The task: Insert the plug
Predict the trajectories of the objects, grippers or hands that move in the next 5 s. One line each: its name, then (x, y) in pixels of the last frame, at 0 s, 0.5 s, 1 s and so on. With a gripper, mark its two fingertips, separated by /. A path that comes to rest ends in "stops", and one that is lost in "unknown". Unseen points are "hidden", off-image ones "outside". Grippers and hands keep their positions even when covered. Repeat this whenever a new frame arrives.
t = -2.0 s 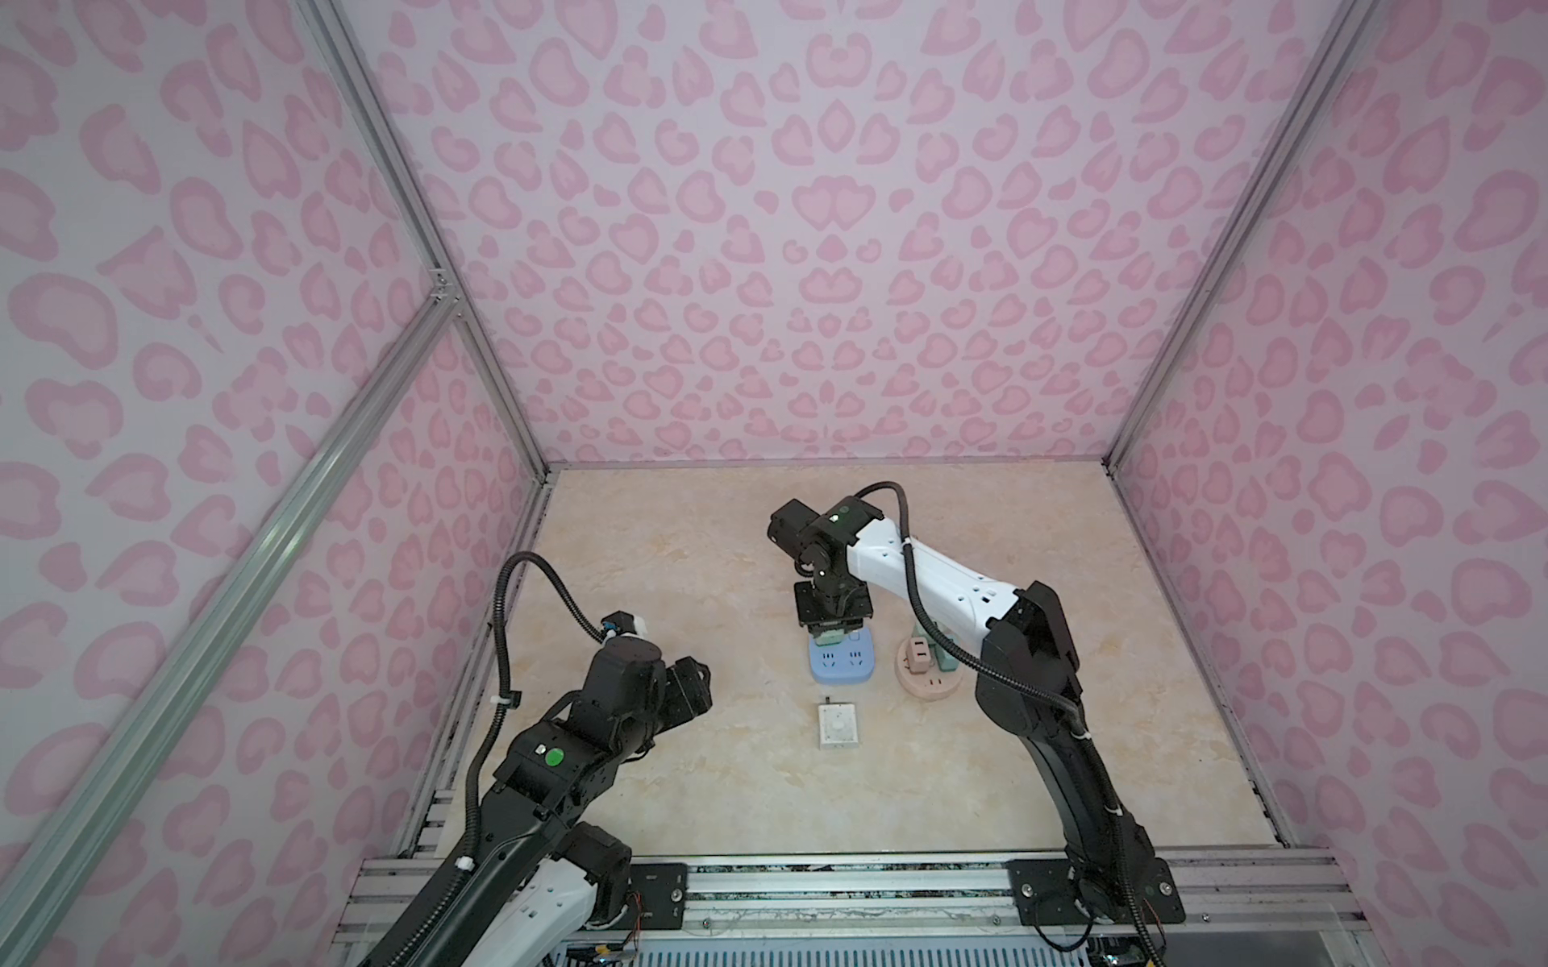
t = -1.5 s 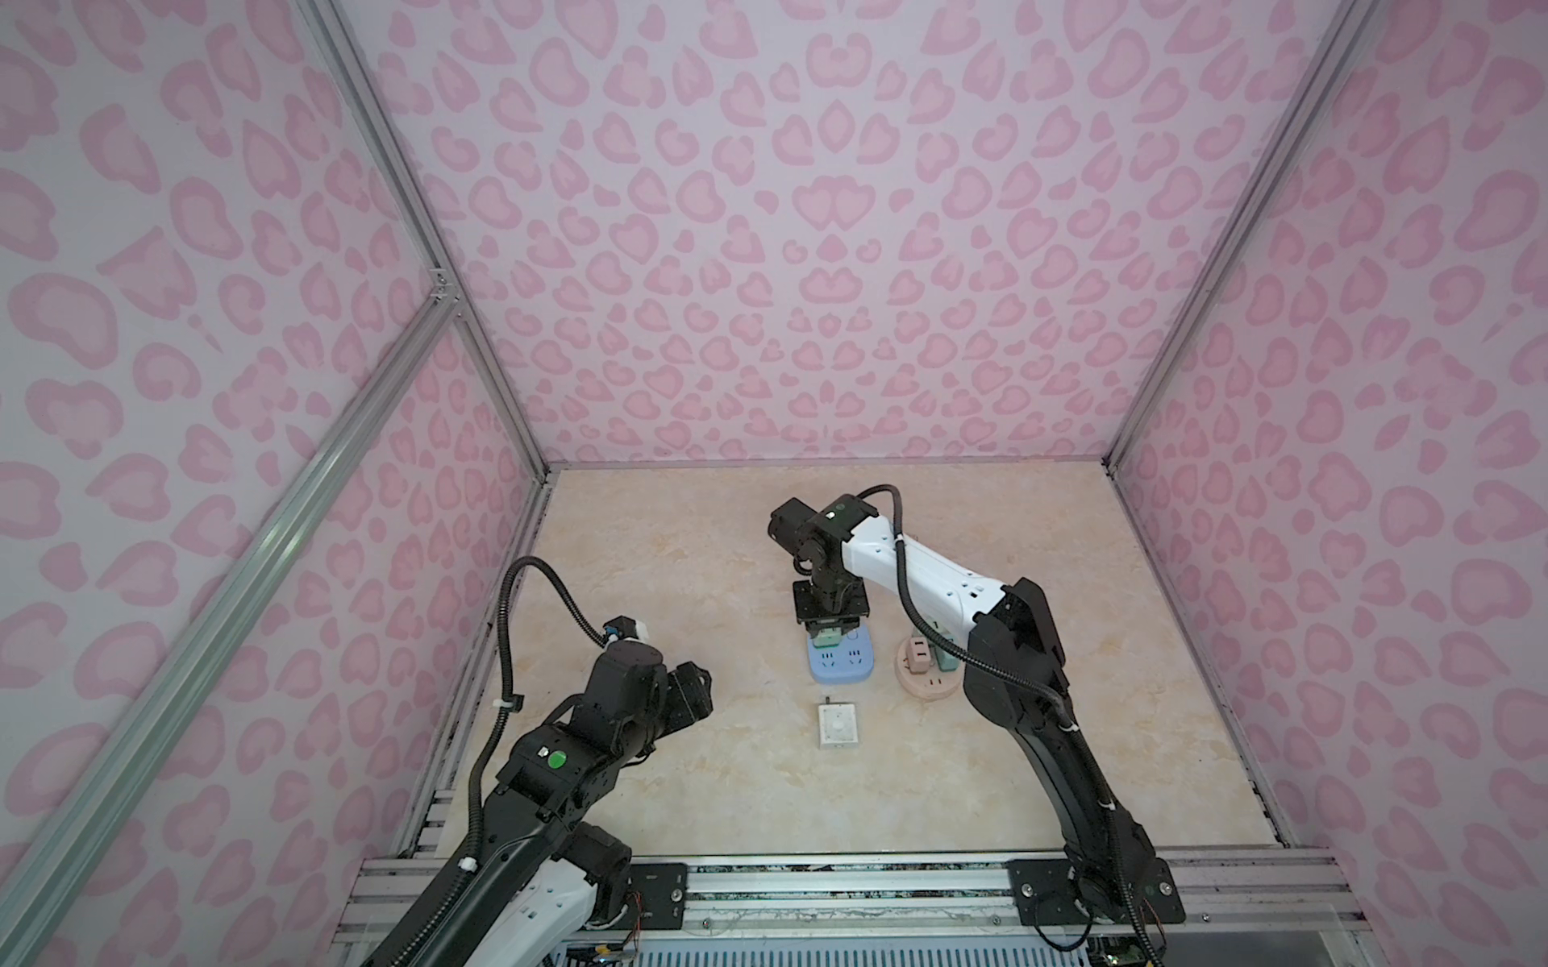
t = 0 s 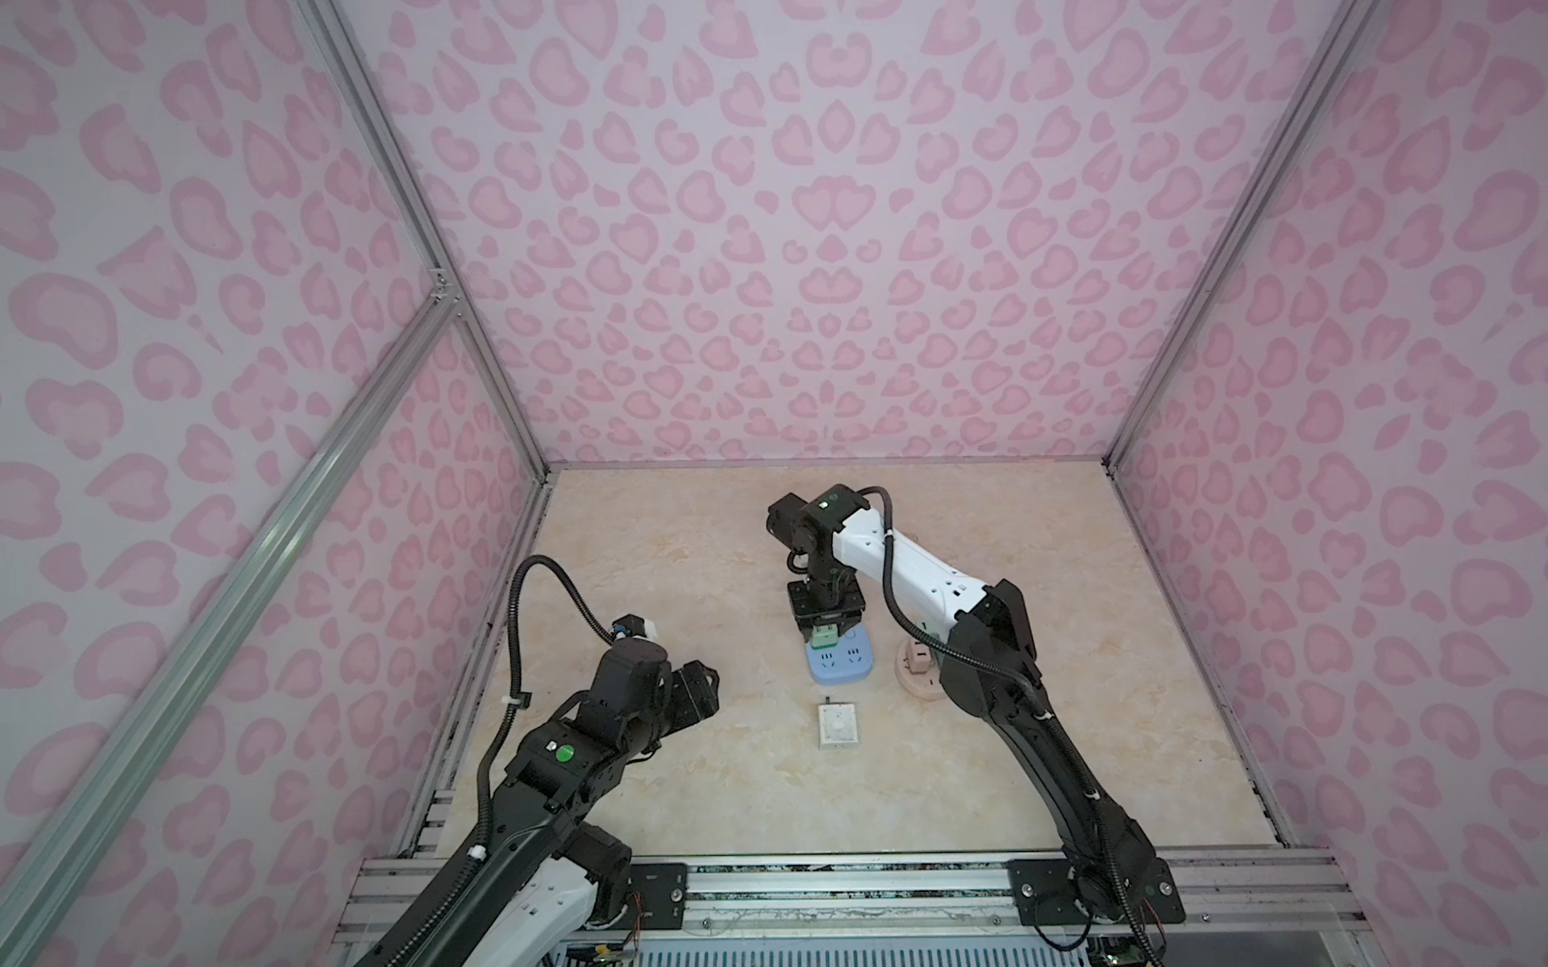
white plug adapter: (837, 723) (837, 723) (837, 723) (837, 723) (837, 723) hidden hidden hidden hidden hidden (789, 725)
robot's left gripper: (671, 694)/(716, 675) (664, 685)/(711, 666) (646, 686)/(703, 659) (652, 684)/(706, 654) (657, 696)/(713, 670) (652, 707)/(708, 680) (650, 709)/(706, 681) (651, 713)/(706, 684) (652, 716)/(706, 687) (663, 720)/(716, 694) (707, 700)/(751, 671)
robot's right gripper: (807, 638)/(836, 633) (802, 630)/(835, 623) (806, 642)/(857, 627) (808, 694)/(861, 663) (823, 714)/(879, 688) (804, 728)/(861, 700) (828, 737)/(875, 722) (825, 738)/(861, 726) (829, 748)/(853, 728) (814, 747)/(833, 719) (786, 742)/(800, 724)

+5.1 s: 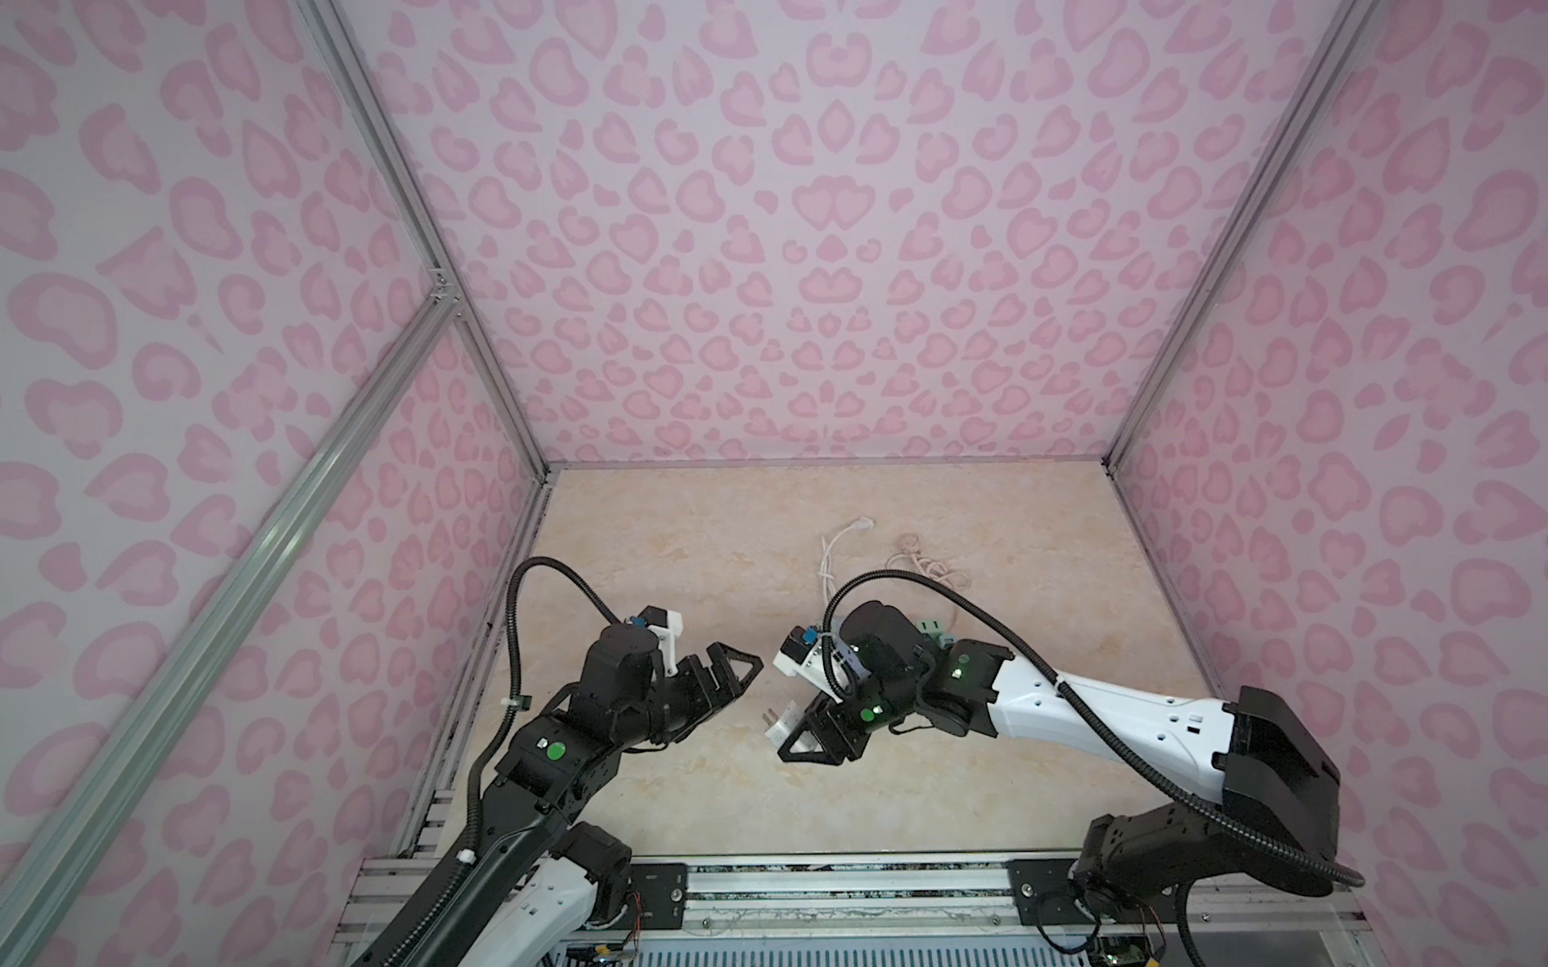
white plug adapter: (789, 725) (791, 715) (785, 710) (781, 706) (782, 694) (788, 685) (798, 688) (801, 689) (801, 691) (801, 686) (804, 659)
robot's left gripper: (719, 695)/(760, 664) (749, 711)/(778, 676) (760, 715)/(784, 688) (767, 708)/(781, 693) (766, 706)/(778, 693) (782, 677)/(794, 659) (788, 689)/(799, 670) (793, 687)/(803, 667) (795, 690)/(804, 670) (792, 707)/(812, 660) (718, 640)/(756, 602)
robot's right gripper: (784, 750)/(797, 729) (787, 742)/(801, 716) (777, 729)/(793, 702) (769, 729)/(784, 704) (762, 731)/(787, 692) (830, 711)/(858, 657) (822, 708)/(846, 655) (813, 729)/(831, 678) (806, 710)/(822, 674) (812, 694)/(821, 675) (849, 652)/(861, 639)

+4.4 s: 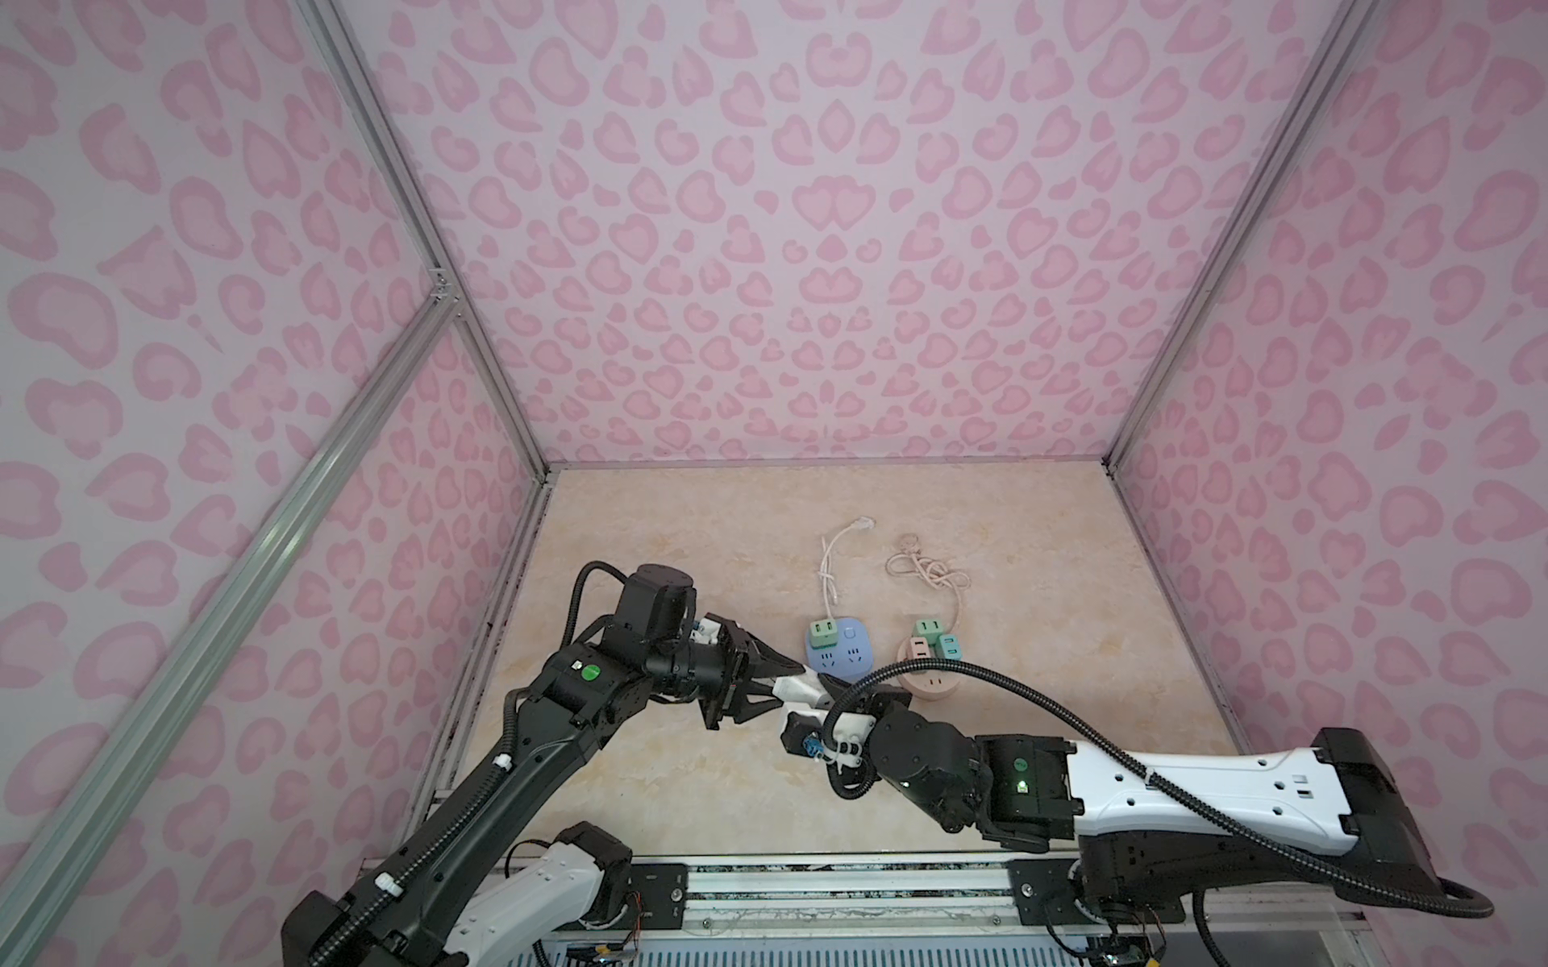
white plug adapter: (801, 691) (804, 665) (807, 638) (810, 612) (805, 613) (799, 613) (791, 609) (779, 595) (774, 583) hidden hidden
robot's left gripper: (795, 698)/(805, 672) (742, 654)/(775, 608) (725, 625)/(759, 611) (776, 615)/(795, 619) (781, 616)/(797, 619) (787, 610)/(793, 610) (777, 604)/(785, 602) (754, 589)/(761, 584) (753, 578)/(760, 572) (673, 604)/(718, 582) (665, 645)/(710, 625)
robot's right gripper: (813, 699)/(820, 680) (839, 659)/(850, 643) (841, 651)/(848, 647) (812, 628)/(815, 630) (803, 628)/(803, 630) (800, 639)/(799, 641) (789, 621)/(789, 626) (783, 586)/(781, 592) (775, 575)/(772, 581) (797, 582)/(801, 587) (867, 624)/(884, 622)

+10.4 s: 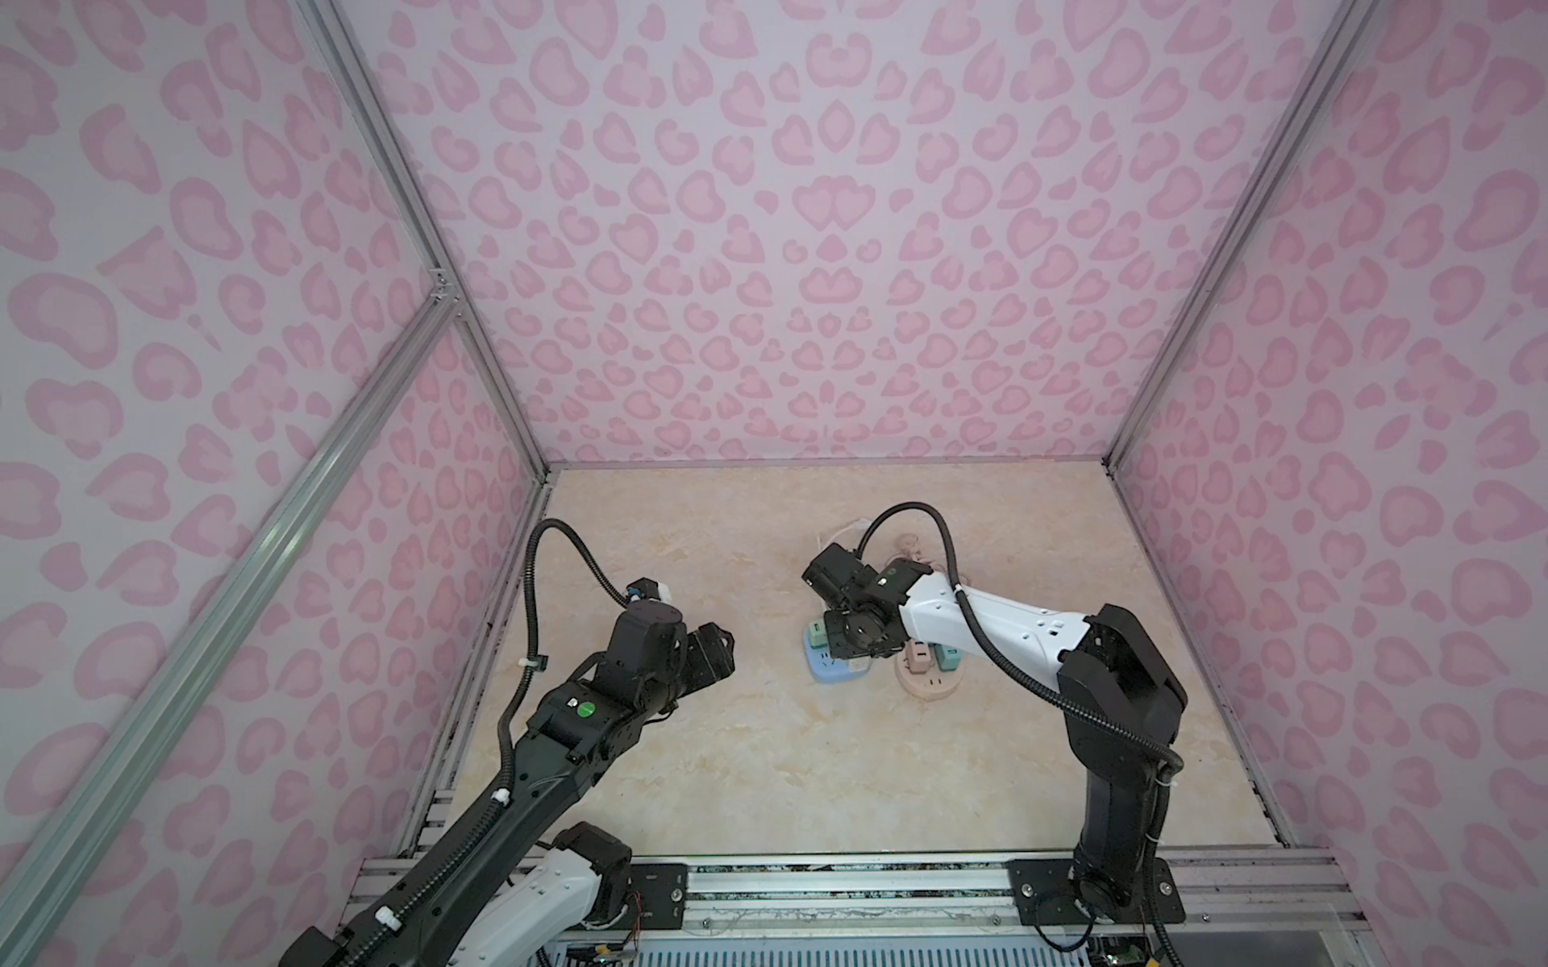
robot's left gripper: (686, 657)/(731, 638) (683, 660)/(729, 640) (675, 658)/(723, 637) (642, 657)/(701, 633) (608, 639)/(672, 616) (539, 653)/(597, 622) (566, 607)/(623, 584) stops
robot's right gripper: (845, 644)/(862, 641) (845, 653)/(871, 649) (854, 637)/(888, 630) (879, 647)/(937, 628) (946, 645)/(1011, 625) (960, 634)/(1027, 619) (1003, 610)/(1071, 608) (1010, 605)/(1075, 608) (1003, 594)/(1067, 591) (993, 598)/(1054, 595) (1007, 609)/(1069, 608)

